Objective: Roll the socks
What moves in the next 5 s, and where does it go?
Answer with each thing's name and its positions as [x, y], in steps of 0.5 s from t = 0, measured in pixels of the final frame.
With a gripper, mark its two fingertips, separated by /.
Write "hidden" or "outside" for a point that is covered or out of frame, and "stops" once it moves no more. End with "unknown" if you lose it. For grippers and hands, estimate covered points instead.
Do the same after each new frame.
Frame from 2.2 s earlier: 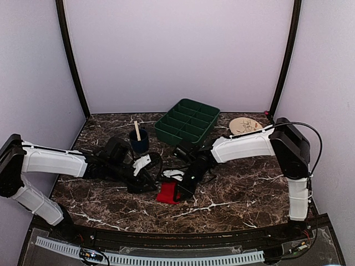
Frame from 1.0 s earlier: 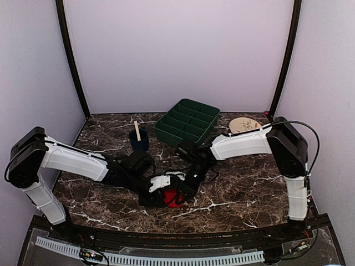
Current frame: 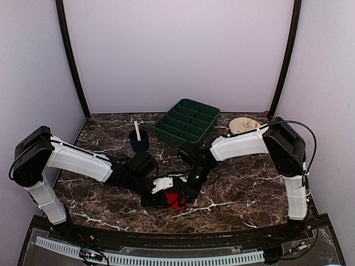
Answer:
robot's left gripper: [167, 202]/[167, 205] [167, 203]/[167, 205] [168, 204]/[168, 205] [166, 200]/[166, 202] [165, 202]/[165, 203] [164, 204]/[164, 204] [163, 203]/[164, 204] [163, 203]/[163, 204] [163, 203]/[163, 204] [162, 201]/[163, 203] [155, 199]/[156, 201]
robot's right gripper: [180, 206]/[180, 205] [180, 205]/[182, 203] [185, 202]/[188, 200] [191, 198]/[194, 195] [187, 199]/[189, 194] [178, 202]/[181, 195] [175, 207]/[177, 196] [174, 207]/[176, 200] [174, 206]/[174, 204] stops

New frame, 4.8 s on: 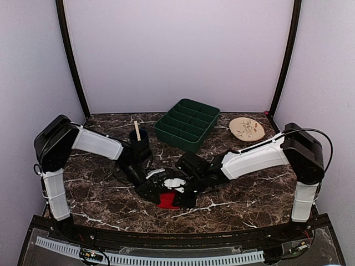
red sock: [169, 198] [169, 197] [172, 196] [173, 196] stops
robot's left gripper: [158, 201]/[159, 203] [154, 193]/[156, 196] [150, 183]/[153, 187] [149, 174]/[152, 180] [161, 189]/[162, 198] [168, 197]/[167, 207] [168, 198]/[167, 207] [169, 198]/[169, 207] [171, 202]/[170, 205] stops
robot's right gripper: [174, 205]/[174, 204] [175, 203]/[175, 202] [177, 203]/[178, 202] [179, 203]/[179, 203] [179, 204]/[180, 204] [180, 204]/[181, 204] [180, 204]/[180, 204] [180, 204]/[180, 204] [181, 203]/[181, 203] [182, 200]/[184, 200] [190, 196]/[193, 195]

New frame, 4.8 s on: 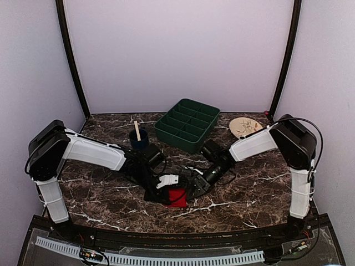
robot's left gripper: [169, 202]/[169, 204] [169, 201]/[169, 202] [168, 202]/[168, 203] [167, 204]/[167, 204] [166, 204]/[166, 204] [166, 204]/[166, 204] [164, 202]/[165, 203] [160, 188]/[162, 191] [153, 182]/[157, 186] [161, 190]/[164, 196] [168, 198]/[169, 207]
robot's right gripper: [188, 198]/[190, 198] [193, 190]/[197, 188] [191, 193]/[195, 187] [180, 202]/[183, 194] [177, 206]/[180, 197] [177, 205]/[178, 202] [177, 204]/[177, 203] [178, 205]/[178, 203] [180, 206]/[180, 205] [181, 208]/[182, 207] [182, 210]/[183, 210]

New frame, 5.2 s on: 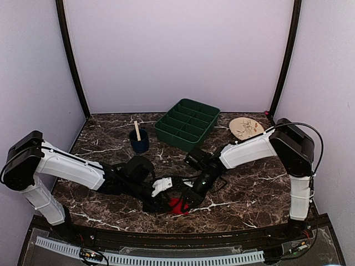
red sock: [176, 205] [176, 206] [177, 205] [176, 205] [175, 205] [172, 206] [169, 209] [165, 211] [164, 212] [163, 212] [166, 215]
robot's left gripper: [170, 201]/[171, 210] [171, 204]/[172, 212] [174, 208]/[174, 211] [171, 207]/[171, 209] [170, 206]/[170, 207] [167, 207]/[167, 207] [164, 209]/[164, 210] [162, 212]/[162, 212] [160, 212]/[161, 212] [160, 212]/[160, 212] [157, 197]/[158, 198]
robot's right gripper: [183, 211]/[183, 210] [183, 210]/[183, 210] [184, 210]/[185, 209] [186, 205]/[188, 204] [192, 198]/[194, 196] [191, 197]/[194, 192] [179, 208]/[182, 199] [170, 216]/[172, 205] [169, 217]/[170, 208] [168, 215]/[168, 212] [169, 218]/[170, 216]

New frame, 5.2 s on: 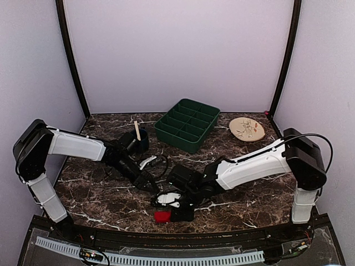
red sock: [166, 216] [177, 203] [187, 172] [194, 151] [199, 148] [201, 146] [203, 146] [204, 146] [205, 146] [206, 143] [205, 142]
green divided tray: [187, 125] [187, 125] [187, 125] [187, 125] [187, 125] [187, 125] [187, 125] [187, 126] [187, 129] [184, 137] [181, 146]
robot's left gripper: [156, 190]/[158, 192] [165, 146]/[170, 149] [165, 126]/[174, 128] [162, 128]/[172, 128] [157, 137]/[176, 131] [160, 142]/[176, 134] [163, 142]/[174, 135] [167, 142]/[176, 137] [167, 145]/[175, 141] [165, 155]/[173, 150] [160, 166]/[169, 162]
robot's right gripper: [172, 220]/[172, 218] [183, 209]/[184, 208] [190, 168]/[191, 167] [199, 151]/[201, 150] [203, 151]/[205, 150] [205, 149]/[206, 148] [208, 148]/[209, 147] [208, 149]/[209, 147] [209, 148]/[211, 147] [211, 148]/[213, 147] [209, 143]/[211, 142]

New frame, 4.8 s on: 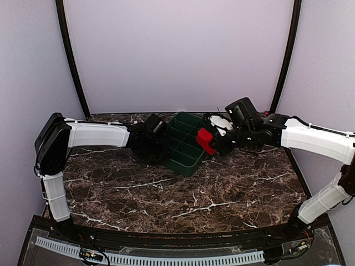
red sock: [206, 141] [202, 143] [191, 149] [185, 155] [184, 162] [179, 164] [181, 167] [182, 168] stops
green divided tray: [182, 144] [179, 152] [177, 157] stops
robot's left gripper: [162, 163]/[170, 159] [158, 172]/[167, 168] [151, 177]/[164, 173] [146, 169]/[163, 163] [137, 161]/[153, 154] [135, 158]/[151, 151] [134, 157]/[150, 150] [134, 156]/[150, 150] [133, 157]/[150, 151] [133, 156]/[150, 151] [124, 149]/[141, 145]
robot's right gripper: [210, 144]/[212, 143] [206, 145]/[208, 144] [195, 152]/[196, 150] [189, 157]/[190, 156] [188, 164]/[189, 163] [182, 166]/[184, 165] [185, 171]/[186, 169] [185, 173]/[187, 172] [183, 173]/[188, 168] [182, 172]/[188, 166] [186, 145]/[195, 138]

